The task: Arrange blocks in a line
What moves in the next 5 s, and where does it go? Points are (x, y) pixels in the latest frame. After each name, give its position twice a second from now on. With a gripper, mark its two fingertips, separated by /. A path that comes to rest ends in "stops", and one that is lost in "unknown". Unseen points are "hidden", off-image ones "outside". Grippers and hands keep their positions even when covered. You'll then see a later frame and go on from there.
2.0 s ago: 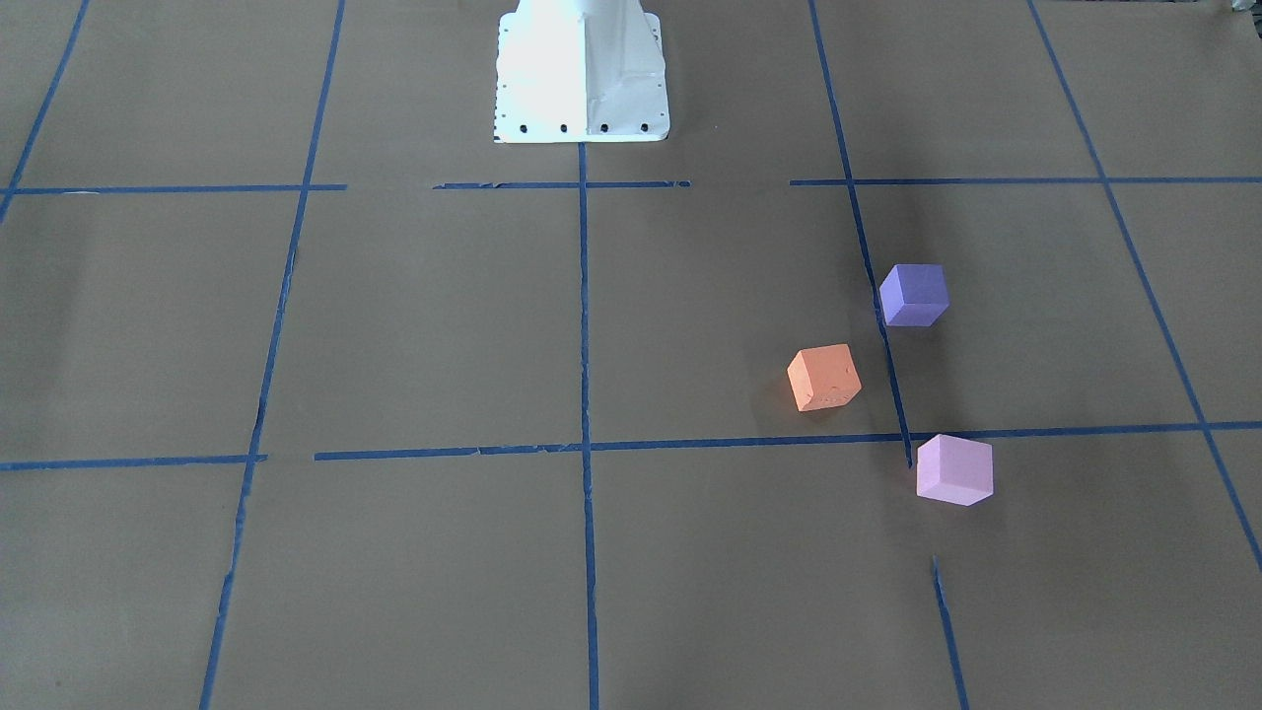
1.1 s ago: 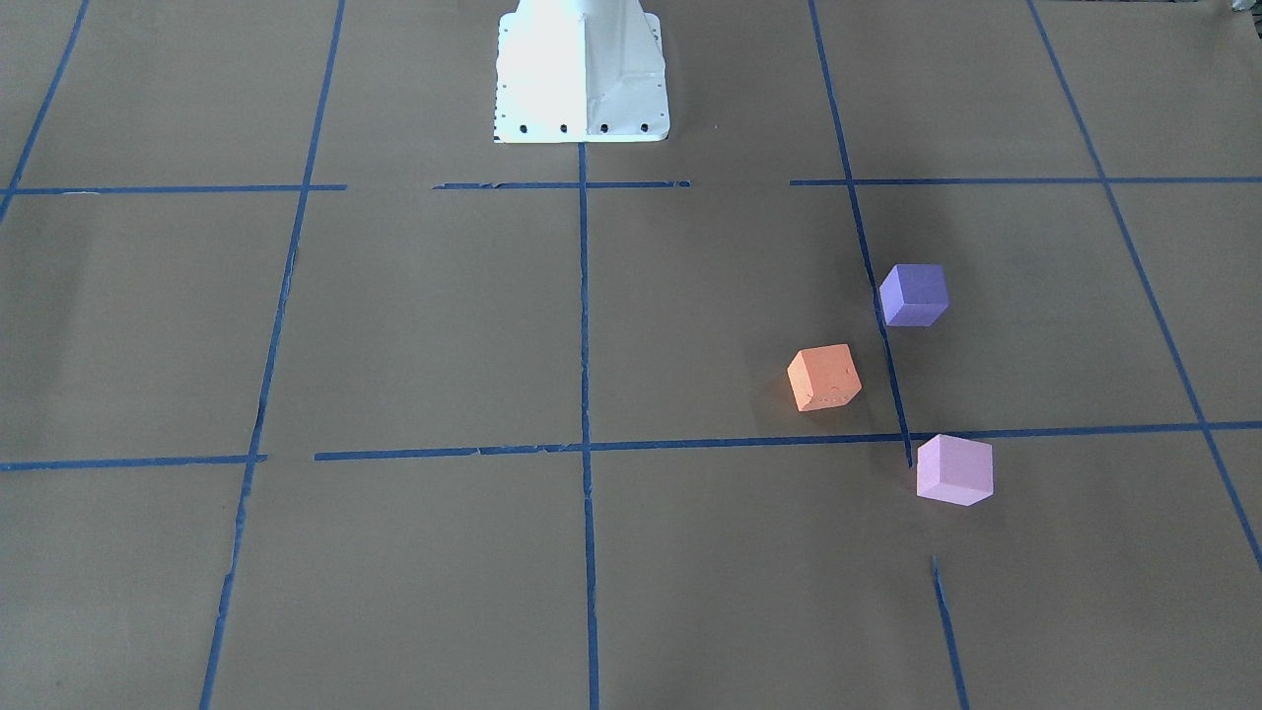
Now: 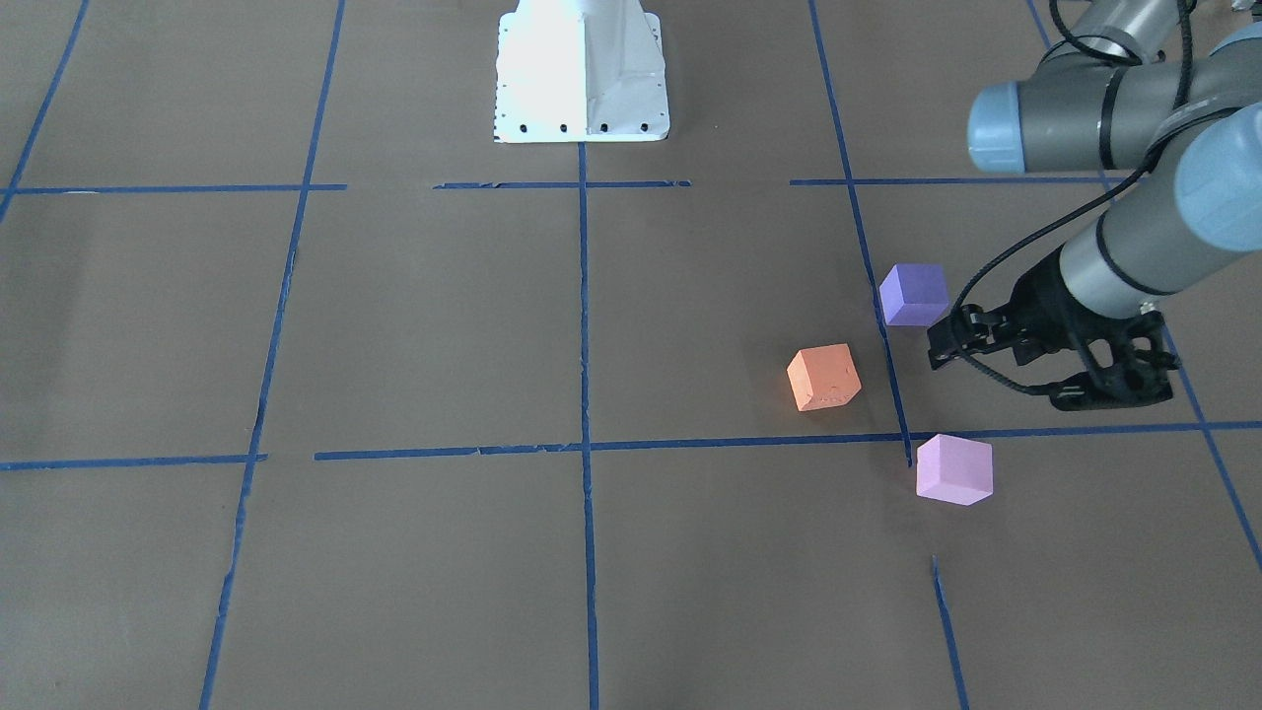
orange block: (824, 377) (824, 377) (824, 377) (824, 377) (824, 377) (824, 377) (824, 378) (864, 364) (939, 337) (1014, 310) (1025, 317)
robot's left gripper: (1007, 359)/(929, 361) (918, 380)/(844, 384) (874, 376)/(803, 379) (868, 372)/(799, 375) (862, 366)/(794, 369) (861, 374)/(794, 376) (853, 375)/(789, 378) (859, 387)/(818, 389) (937, 344)/(890, 345) (1028, 310)/(978, 307) (1052, 311)/(1005, 306)

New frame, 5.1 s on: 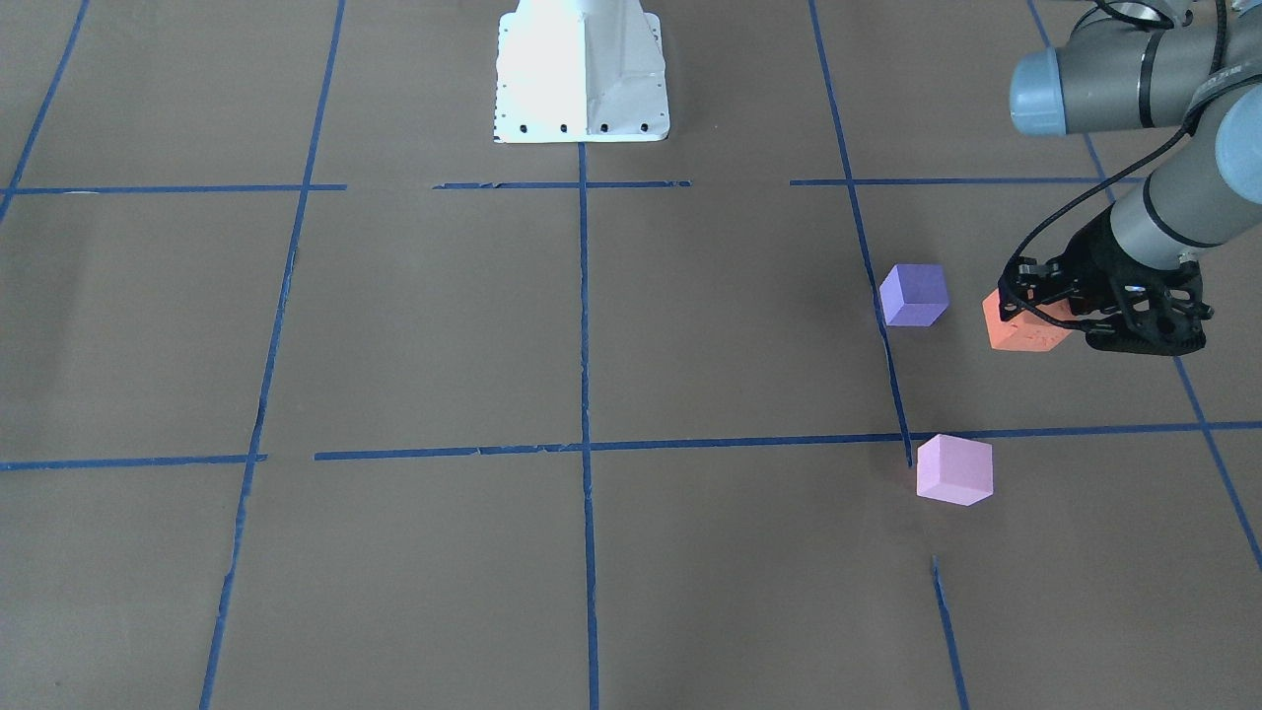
orange block: (1025, 319) (968, 343) (946, 354) (942, 358) stops
robot's left gripper: (1046, 322)/(1001, 317) (997, 352)/(956, 350) (954, 353)/(915, 350) (953, 361)/(915, 357) (952, 364)/(914, 360) (961, 366)/(906, 360) (972, 367)/(907, 359) (1036, 363)/(965, 357) (1216, 332)/(1133, 322) outside outside

